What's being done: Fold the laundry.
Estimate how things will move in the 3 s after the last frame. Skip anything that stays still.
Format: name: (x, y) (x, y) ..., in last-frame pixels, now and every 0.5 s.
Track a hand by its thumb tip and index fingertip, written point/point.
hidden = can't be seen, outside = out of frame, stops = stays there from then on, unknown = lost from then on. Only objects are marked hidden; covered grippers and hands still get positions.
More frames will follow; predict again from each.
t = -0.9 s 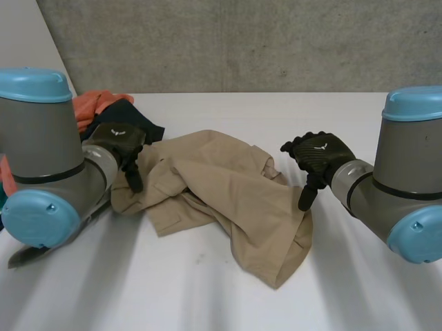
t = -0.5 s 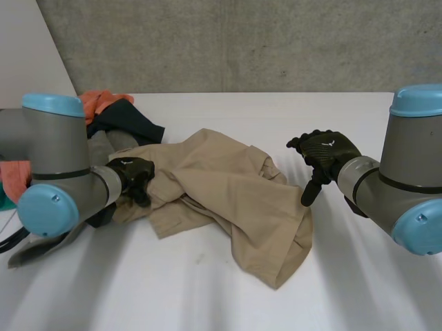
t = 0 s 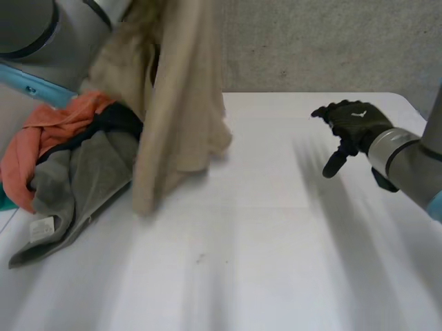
khaki trousers: (173, 86) (210, 165) (225, 195) (227, 193) (239, 133) (251, 74) (259, 38)
left black-gloved robot hand: outside (194, 145)/(214, 83) (173, 170)/(189, 124) (137, 212)/(146, 192) outside outside outside
right black-gloved robot hand: (327, 175)/(312, 115) (329, 172)/(307, 112) (307, 180)/(286, 134) (269, 197)/(254, 172) outside outside outside

